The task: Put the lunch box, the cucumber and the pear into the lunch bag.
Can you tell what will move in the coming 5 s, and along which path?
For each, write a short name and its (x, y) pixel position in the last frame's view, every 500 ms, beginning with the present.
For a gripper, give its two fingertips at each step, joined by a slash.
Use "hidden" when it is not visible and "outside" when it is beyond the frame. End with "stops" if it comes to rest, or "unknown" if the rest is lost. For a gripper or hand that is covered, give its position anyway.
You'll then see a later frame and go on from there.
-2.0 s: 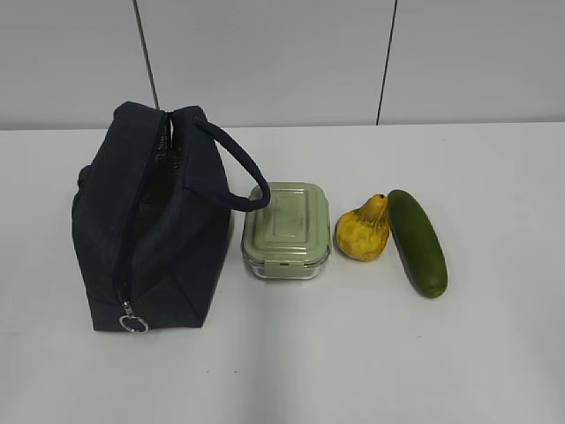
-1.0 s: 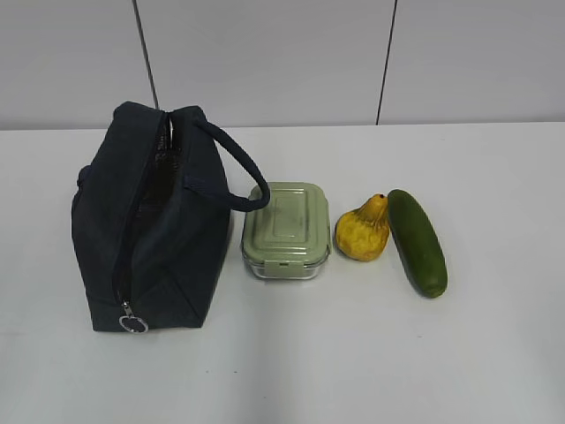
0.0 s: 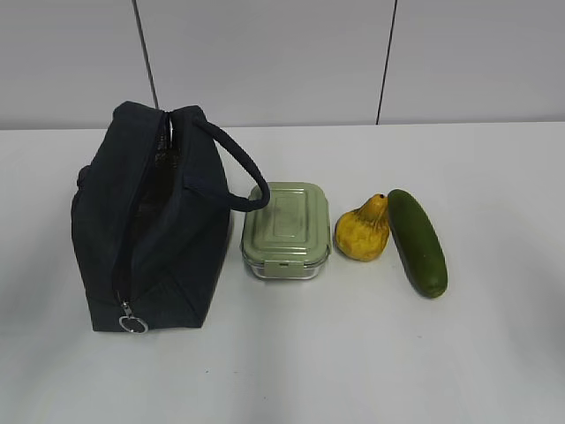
green cucumber: (418, 243) (418, 243) (418, 243) (418, 243) (418, 243) (418, 243) (403, 188) (389, 131) (363, 87) (282, 113) (200, 139)
robot's left gripper: outside (80, 178)/(111, 178) (90, 206)/(111, 207) (106, 213)/(106, 213) (106, 212)/(106, 212) stops
robot's right gripper: outside (514, 227)/(560, 223) (482, 215)/(524, 212) (446, 193)/(480, 191) (416, 195)/(446, 191) (389, 182)/(420, 178) (387, 212)/(424, 206) (394, 214)/(419, 210) (301, 44)/(327, 49) (71, 31)/(104, 35) (130, 125)/(156, 117)

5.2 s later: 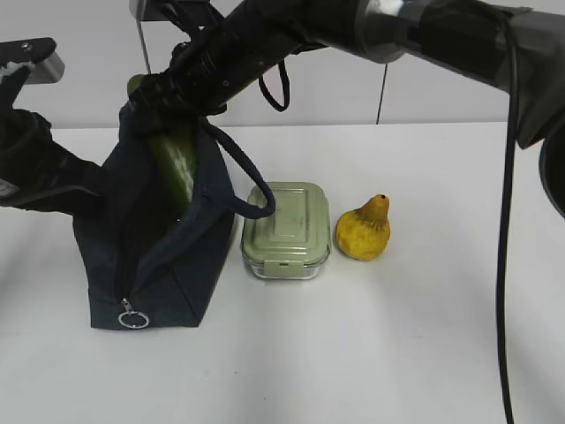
green cucumber: (168, 149) (171, 189) hidden hidden hidden hidden hidden hidden hidden hidden hidden
yellow pear: (363, 231) (363, 231) (363, 231) (362, 232) (340, 163) (230, 134) (159, 182) (177, 199) hidden hidden hidden
robot's right gripper: (135, 129)/(165, 119) (250, 126)/(283, 115) (347, 160)/(381, 150) (352, 218)/(385, 210) (362, 192)/(372, 189) (164, 31)/(176, 32) (192, 178)/(202, 174) (184, 151)/(217, 142) (320, 158)/(348, 158) (323, 210)/(346, 228) (309, 217)/(330, 236)

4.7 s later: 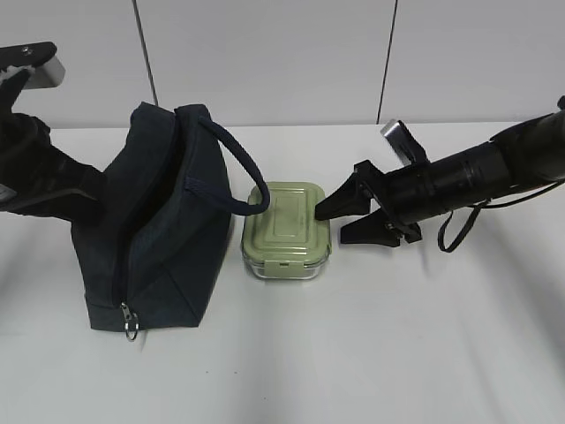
dark blue lunch bag: (150, 220) (150, 220) (149, 219) (143, 217) (137, 215) (136, 215) (138, 214) (146, 213) (150, 213) (141, 227) (138, 229)
green-lidded lunch box: (286, 230) (284, 230) (285, 221) (298, 182) (254, 88) (171, 59) (143, 94) (167, 168) (179, 197) (166, 211) (159, 223)
robot's left gripper: (103, 217)/(103, 217) (103, 216)/(103, 216) (103, 216)/(103, 216) (101, 215)/(101, 215) (76, 197)/(76, 197) (77, 198)/(77, 198) (77, 198)/(77, 198) (75, 189)/(75, 189) (81, 184)/(81, 184) (108, 191)/(108, 191) (109, 197)/(109, 197)
robot's right gripper: (317, 215)/(338, 235) (300, 218)/(322, 237) (291, 227)/(314, 244) (299, 224)/(314, 237) (287, 77)/(303, 89) (152, 60)/(177, 66) (158, 97)/(182, 102) (193, 179)/(214, 173) (203, 201)/(225, 194) (147, 198)/(176, 191) (129, 192)/(162, 187)

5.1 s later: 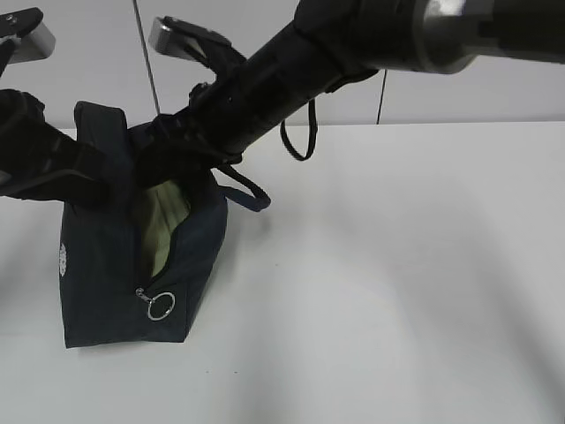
dark blue lunch bag: (139, 228) (139, 228) (140, 227) (169, 214) (234, 202) (256, 212) stops
green-lidded lunch box: (159, 226) (157, 228) (157, 229) (180, 222) (239, 215) (259, 226) stops
yellow pear: hidden (150, 200) (151, 200) (154, 200) hidden hidden hidden (267, 184) stops
robot's left gripper: (108, 197)/(108, 197) (106, 198)/(106, 198) (106, 198)/(106, 198) (118, 206)/(118, 206) (197, 173)/(197, 173) (204, 179)/(212, 180) (180, 113)/(198, 115) (122, 130)/(143, 134) (82, 173)/(103, 178) stops
robot's right gripper: (139, 179)/(171, 174) (174, 133)/(204, 131) (186, 178)/(199, 177) (219, 147)/(219, 147) (281, 150)/(282, 150) (286, 162)/(299, 160) (316, 113)/(337, 106) (369, 145)/(388, 134) (364, 207)/(385, 199) (345, 215)/(365, 197) (289, 303)/(305, 284)

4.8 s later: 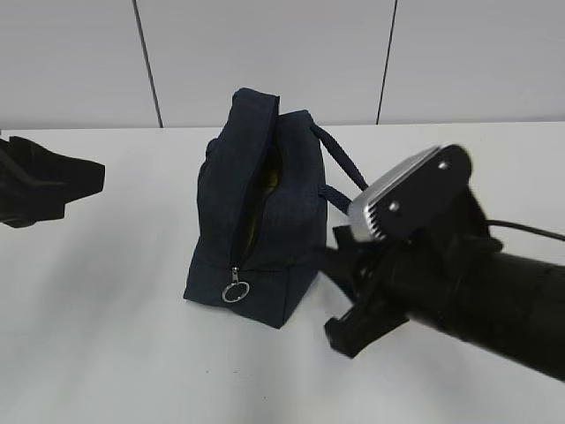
robot's left gripper: (82, 174)/(103, 179) (82, 176)/(104, 181) (82, 176)/(104, 181) (82, 176)/(104, 182) (83, 178)/(104, 184) (83, 180)/(105, 185) (84, 181)/(105, 186) (84, 181)/(105, 187) (90, 198)/(110, 204) (120, 227)/(136, 242) (165, 234)/(185, 254)
robot's right gripper: (318, 259)/(336, 242) (269, 320)/(286, 299) (239, 328)/(265, 300) (221, 323)/(247, 296) (218, 328)/(244, 301) (215, 322)/(237, 298) (222, 311)/(233, 301) (238, 315)/(238, 314) (251, 285)/(252, 284) (250, 226)/(250, 226) (235, 219)/(236, 219)

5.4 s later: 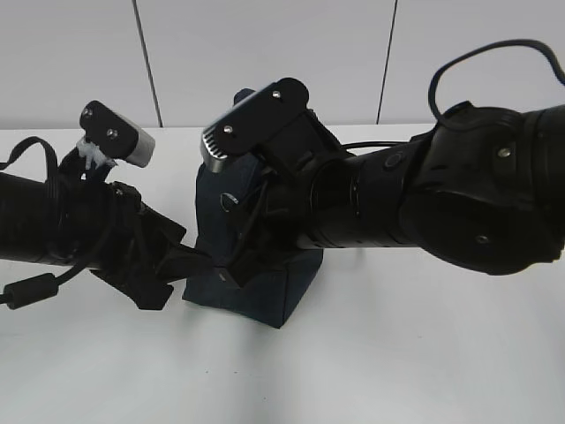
dark blue lunch bag: (259, 212) (261, 212) (267, 213) (266, 219) (257, 236) (237, 237) (229, 235) (226, 234) (223, 233) (222, 230) (222, 228)
robot's left gripper: (192, 241)/(209, 261) (211, 222)/(229, 239) (239, 246)/(240, 247) (233, 250)/(233, 250) (217, 280)/(218, 281) (184, 274)/(185, 275) (164, 252)/(187, 268) (130, 120)/(166, 132) (213, 124)/(243, 128) (243, 153)/(245, 153) (234, 120)/(234, 120)
robot's right gripper: (237, 221)/(237, 221) (237, 222)/(237, 221) (237, 195)/(238, 195) (272, 128)/(272, 128) (279, 87)/(279, 86) (296, 101)/(296, 101) (301, 99)/(301, 99) (297, 103)/(298, 103) (298, 105)/(298, 105) (296, 105)/(297, 105) (324, 108)/(324, 108)

